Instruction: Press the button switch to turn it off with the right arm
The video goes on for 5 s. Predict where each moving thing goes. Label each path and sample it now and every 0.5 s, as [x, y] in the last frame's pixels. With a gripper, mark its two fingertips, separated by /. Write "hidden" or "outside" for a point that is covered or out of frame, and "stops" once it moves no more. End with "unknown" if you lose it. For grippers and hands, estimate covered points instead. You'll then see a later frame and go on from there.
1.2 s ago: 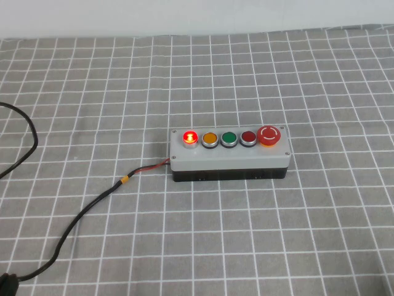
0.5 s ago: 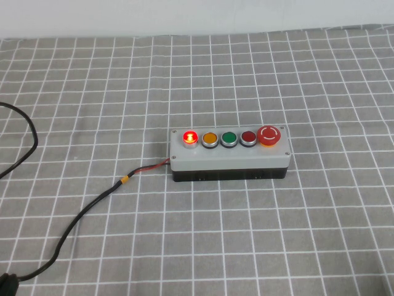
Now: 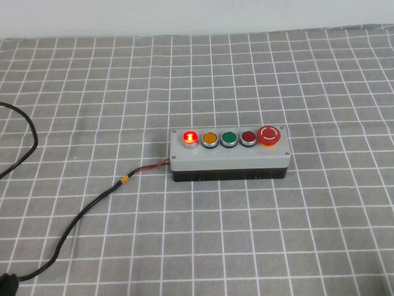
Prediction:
robot's right gripper: outside outside outside outside outside [365, 58]/[365, 58] [252, 102]/[252, 102] [193, 126]/[193, 126] [193, 130]/[193, 130] [191, 133]/[191, 132] [191, 118]/[191, 118]

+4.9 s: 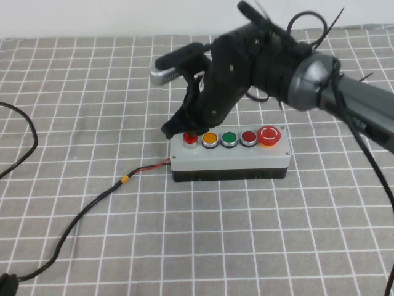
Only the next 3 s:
robot's right gripper: [191, 128]/[191, 128] [208, 31]/[208, 31] [315, 27]/[315, 27] outside outside outside outside

